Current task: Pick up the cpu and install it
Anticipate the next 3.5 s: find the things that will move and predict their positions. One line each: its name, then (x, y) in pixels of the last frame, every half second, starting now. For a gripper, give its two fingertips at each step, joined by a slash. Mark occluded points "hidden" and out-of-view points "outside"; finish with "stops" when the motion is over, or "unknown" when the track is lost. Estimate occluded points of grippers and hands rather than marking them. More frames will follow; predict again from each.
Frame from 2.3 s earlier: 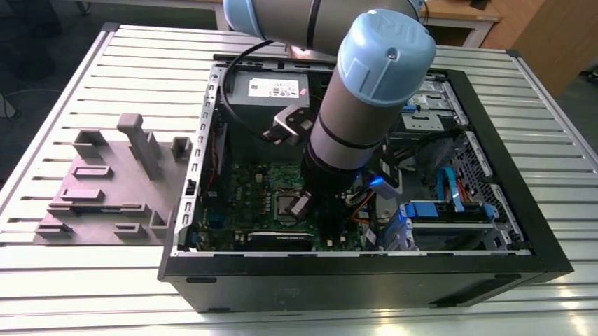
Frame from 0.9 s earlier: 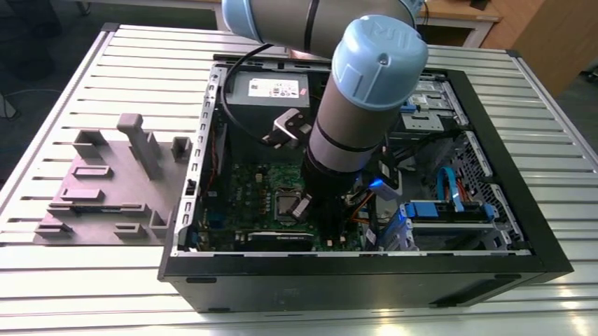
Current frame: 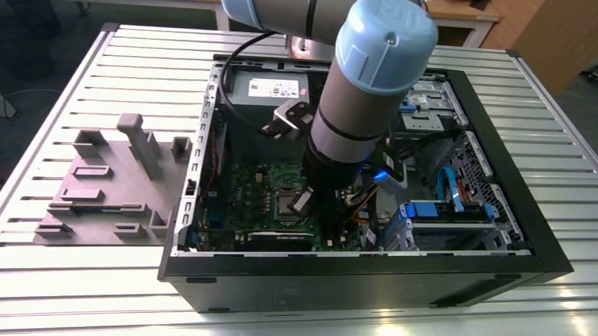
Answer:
gripper: (315, 215)/(314, 215) (315, 213)/(315, 213) (312, 213)/(312, 213) (302, 213)/(302, 213) (300, 210)/(300, 210) (300, 203)/(300, 203) (301, 196)/(301, 196) (301, 196)/(301, 196)

